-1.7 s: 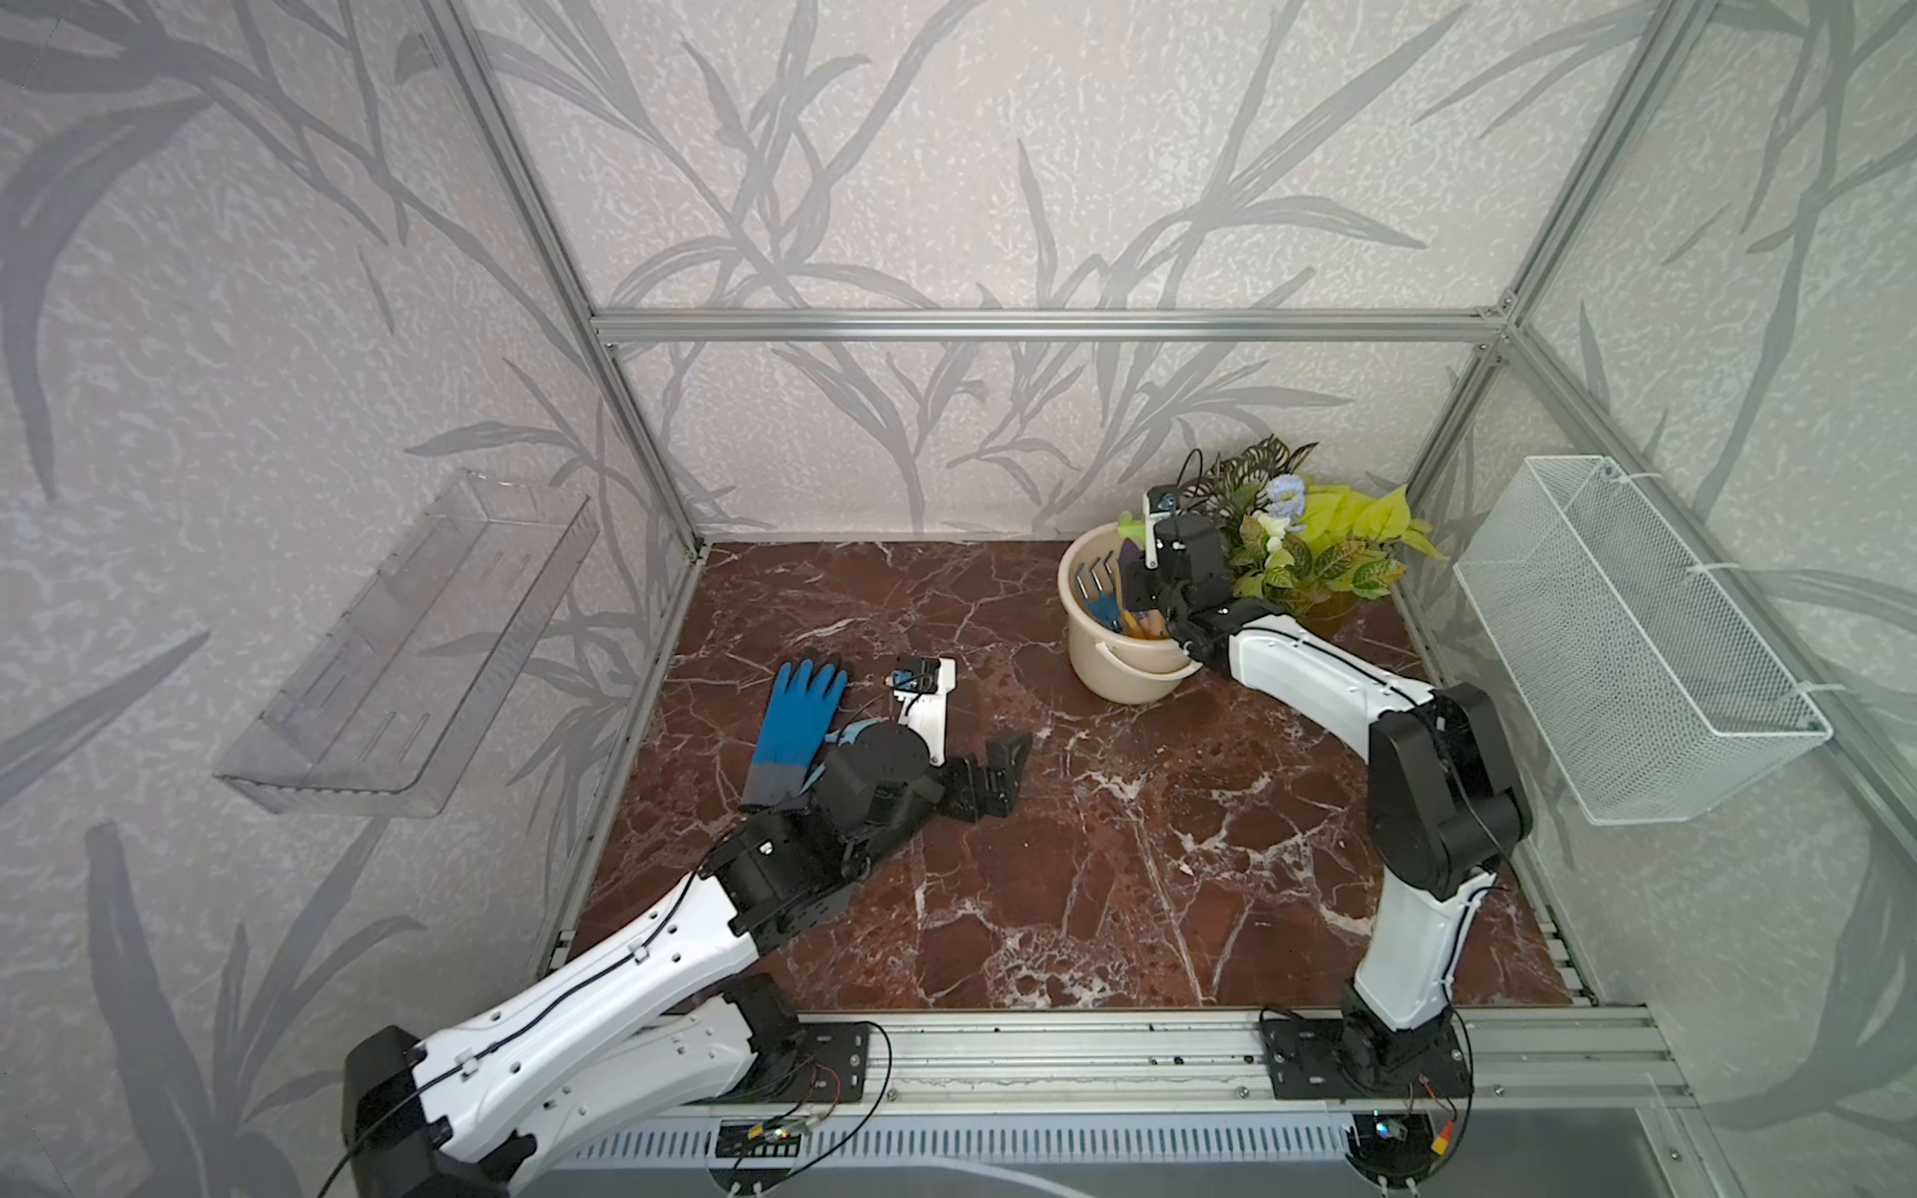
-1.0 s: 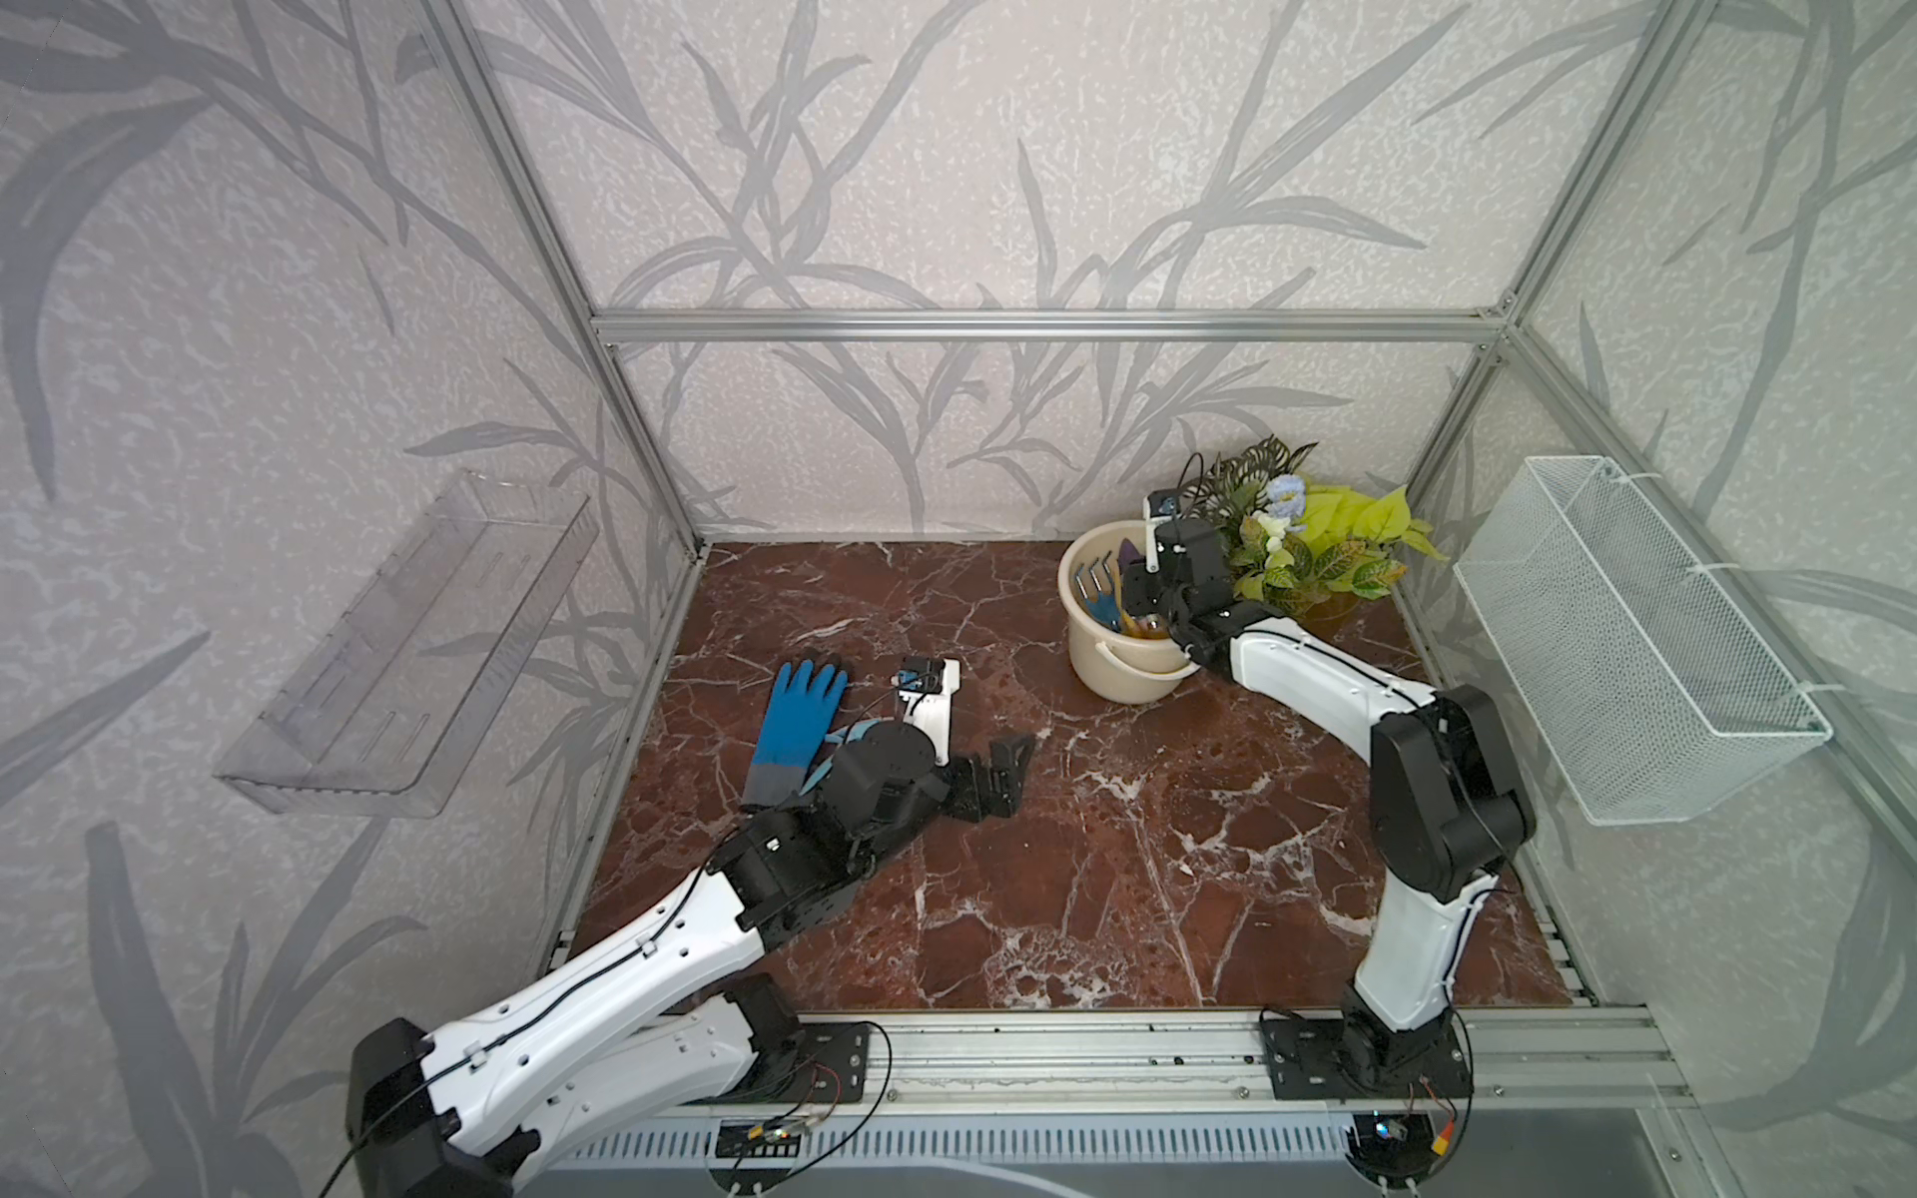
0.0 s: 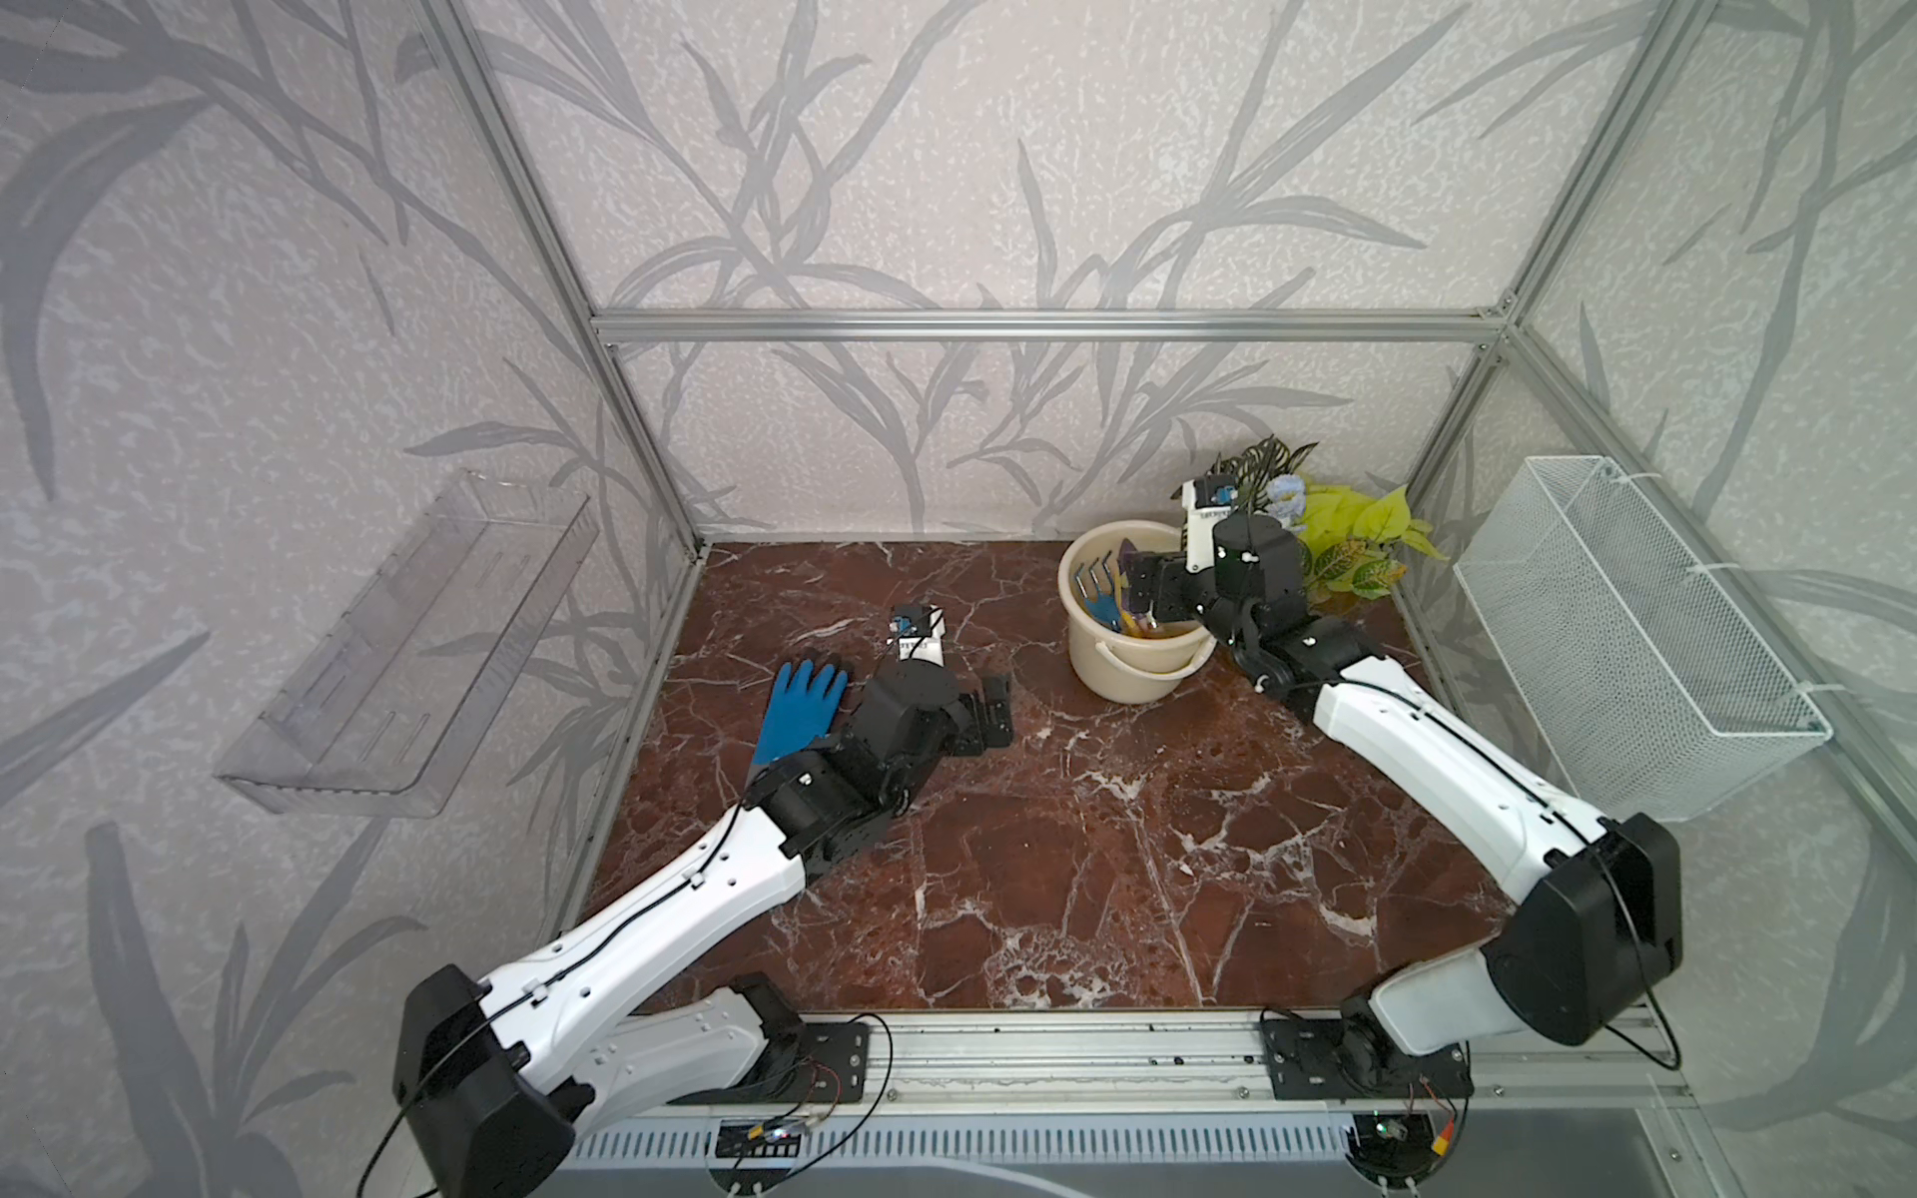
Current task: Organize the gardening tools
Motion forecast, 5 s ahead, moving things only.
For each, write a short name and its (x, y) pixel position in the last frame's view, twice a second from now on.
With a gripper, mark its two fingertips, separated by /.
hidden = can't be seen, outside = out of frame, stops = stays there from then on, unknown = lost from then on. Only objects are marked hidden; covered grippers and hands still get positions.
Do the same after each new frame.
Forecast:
blue spray bottle with pink trigger: hidden (833, 794) (833, 794) (833, 794) (833, 794) (848, 797) (857, 801) (860, 789) (872, 756) (910, 719) (946, 694)
robot's left gripper: (922, 679)/(1005, 677) (883, 665)/(965, 654) (811, 706)/(884, 678) (785, 761)/(838, 738) (808, 765)/(855, 751) (821, 772)/(864, 762) (833, 770)/(863, 762) (837, 749)/(859, 743) (839, 711)/(862, 705) (883, 639)/(908, 636) (903, 622)/(928, 618)
robot's right gripper: (1126, 552)/(1193, 548) (1149, 611)/(1216, 607) (1137, 657)/(1200, 652) (1142, 725)/(1202, 719) stops

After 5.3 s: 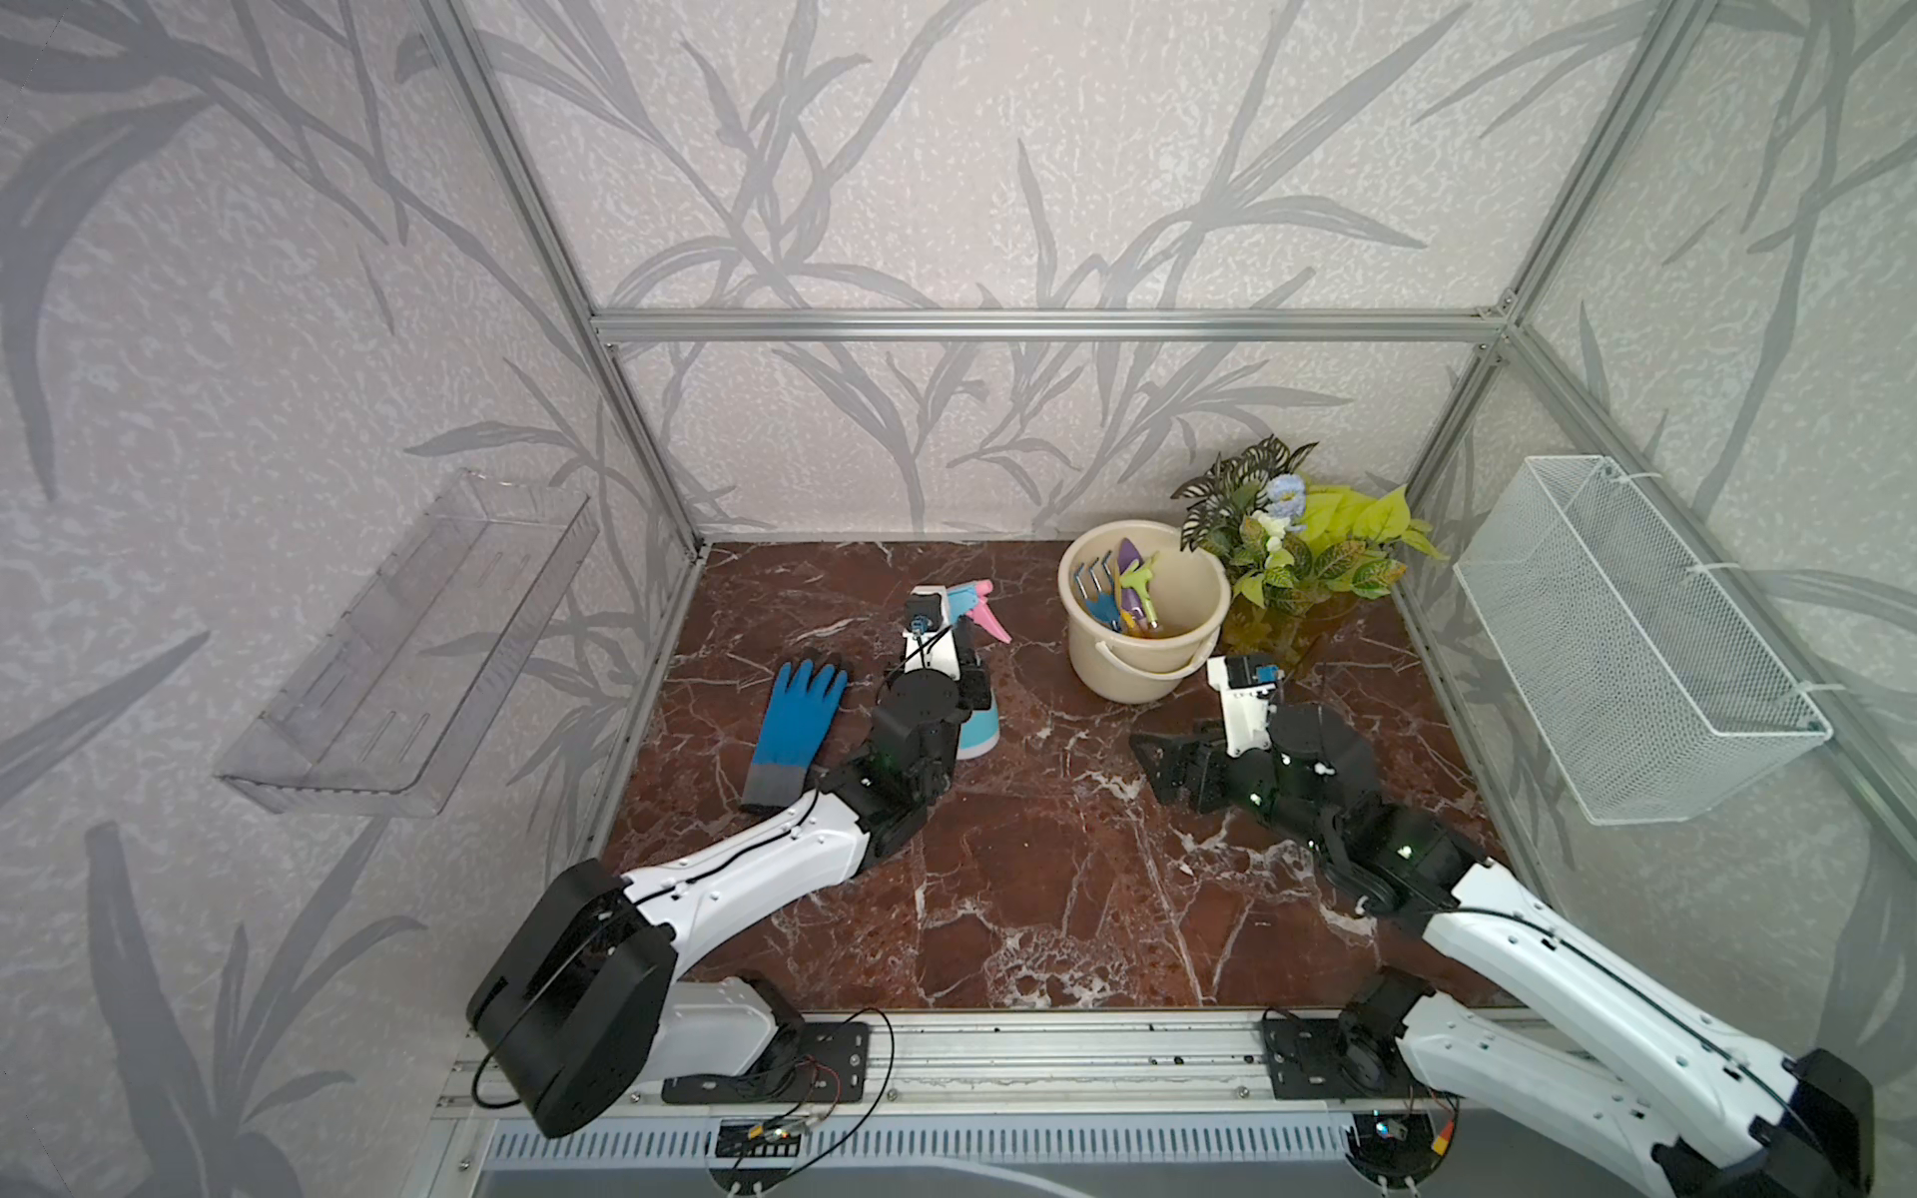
blue spray bottle with pink trigger: (964, 683) (980, 703) (1000, 720) (1016, 732) (1020, 735) (1029, 733) (1073, 724) (1074, 723) (1035, 713) (1006, 700) (1002, 697)
robot's left gripper: (939, 619)/(965, 619) (966, 634)/(991, 640) (995, 651)/(1020, 659) (1022, 659)/(1046, 670) (1029, 664)/(1054, 675) (1010, 657)/(1064, 681) (967, 659)/(1050, 686) (927, 692)/(1012, 700) (864, 714)/(946, 700) stops
robot's right gripper: (1130, 739)/(1187, 725) (1085, 682)/(1126, 652) (1041, 650)/(1072, 626) (1034, 659)/(1058, 644) (1040, 652)/(1047, 648) (1045, 647)/(1052, 644) (1097, 650)/(1106, 646) (1084, 671)/(1093, 666) (1022, 645)/(1030, 639) (997, 641)/(1005, 635) (993, 649)/(1001, 643)

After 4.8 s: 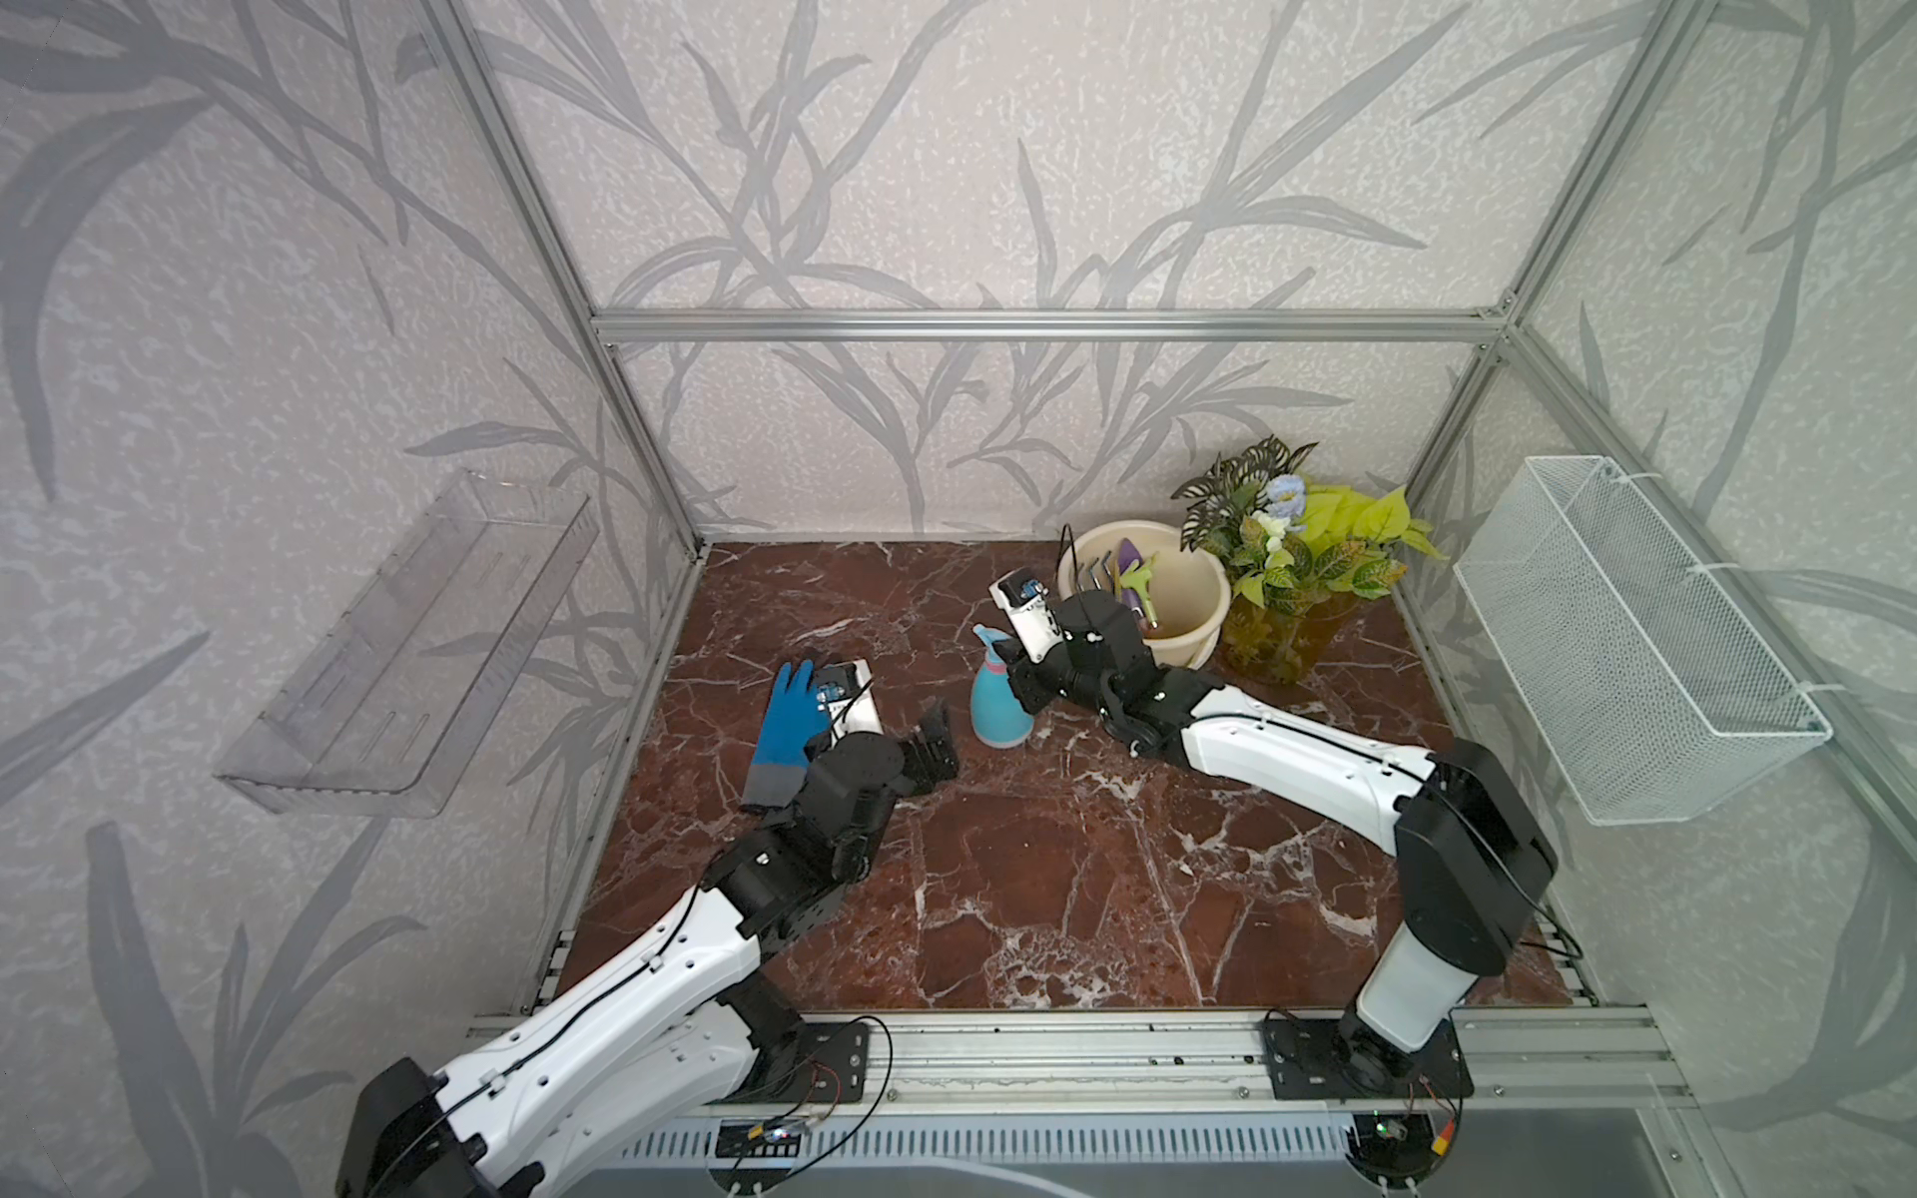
robot's left gripper: (863, 720)/(942, 705) (863, 720)/(942, 705) (863, 720)/(942, 704) (864, 719)/(943, 704) (868, 672)/(950, 657) (823, 634)/(908, 617) (735, 663)/(818, 638) (717, 687)/(796, 661) (721, 704)/(799, 678) (731, 705)/(809, 682) (737, 715)/(814, 696)
robot's right gripper: (992, 642)/(1000, 636) (992, 649)/(1000, 643) (991, 651)/(1002, 642) (980, 658)/(1023, 626) (1043, 605)/(1112, 568) (1199, 599)/(1279, 591) (1286, 631)/(1369, 648) (1312, 674)/(1395, 696) (1304, 704)/(1383, 723) (1280, 688)/(1356, 701) (1274, 693)/(1349, 704)

